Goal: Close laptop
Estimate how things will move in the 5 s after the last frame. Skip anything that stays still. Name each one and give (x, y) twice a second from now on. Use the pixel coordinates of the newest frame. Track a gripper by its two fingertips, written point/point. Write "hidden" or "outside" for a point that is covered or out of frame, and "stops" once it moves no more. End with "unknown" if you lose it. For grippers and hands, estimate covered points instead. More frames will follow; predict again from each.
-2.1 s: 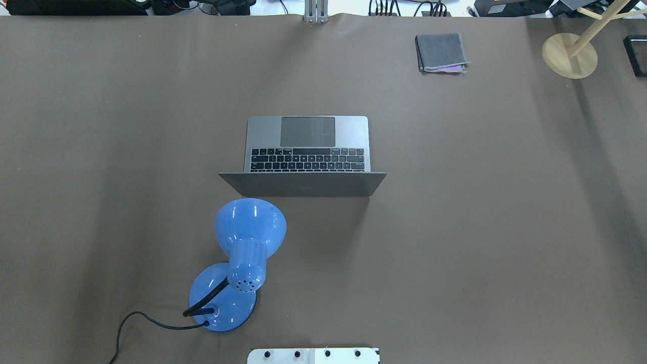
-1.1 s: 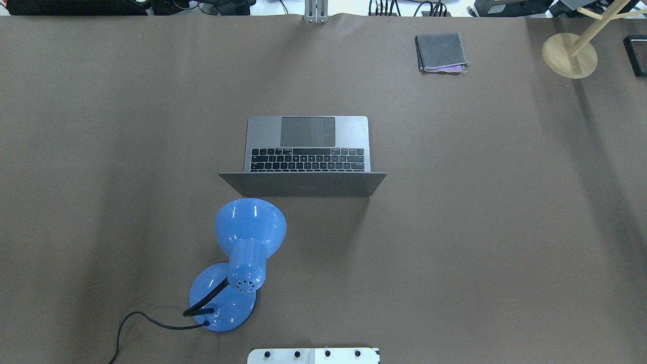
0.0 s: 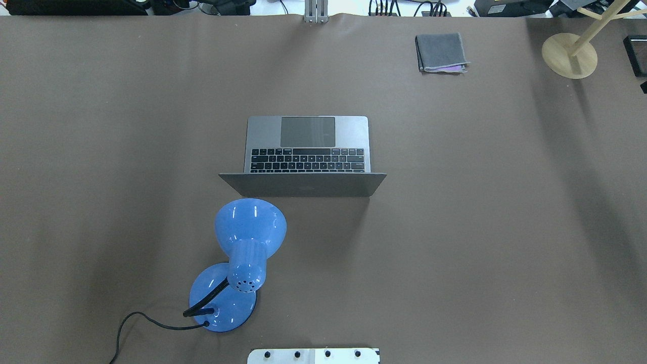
robot's left gripper: outside outside/(11, 97) (90, 140)/(125, 137) (150, 169)/(172, 169) (186, 202)/(186, 202) (203, 226)/(203, 226) (227, 232)/(227, 232) (255, 227)/(255, 227) (257, 186)/(257, 186) (262, 147)/(262, 147) (263, 122)/(263, 122)
robot's right gripper: (643, 91)/outside (570, 79)/(605, 82) (509, 120)/(542, 124) (473, 177)/(487, 177) (457, 208)/(457, 208) (437, 231)/(437, 231) (387, 247)/(387, 247) (372, 222)/(372, 222) (358, 182)/(358, 182) (361, 149)/(361, 149) (358, 128)/(358, 128)

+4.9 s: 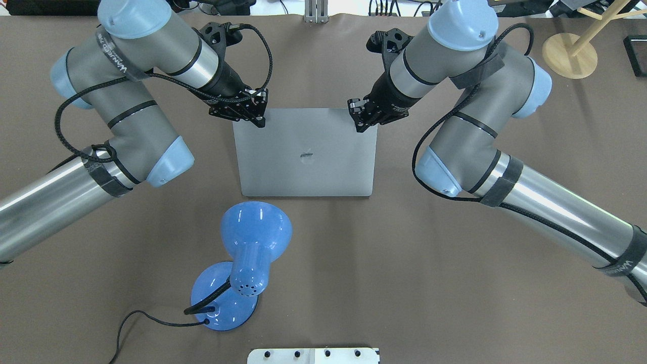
robot's left gripper: (263, 124)/(263, 124) (261, 115)/(261, 115) (264, 117)/(264, 117) (267, 125)/(267, 125) (267, 127)/(267, 127) (266, 93)/(267, 93) (189, 81)/(206, 77) (19, 60)/(58, 59) outside outside outside
robot's right gripper: (359, 129)/(359, 129) (351, 118)/(351, 118) (348, 115)/(348, 115) (347, 115)/(347, 115) (345, 115)/(345, 115) (351, 94)/(351, 95) (407, 66)/(425, 68) (531, 61)/(567, 49) (640, 91)/outside outside outside

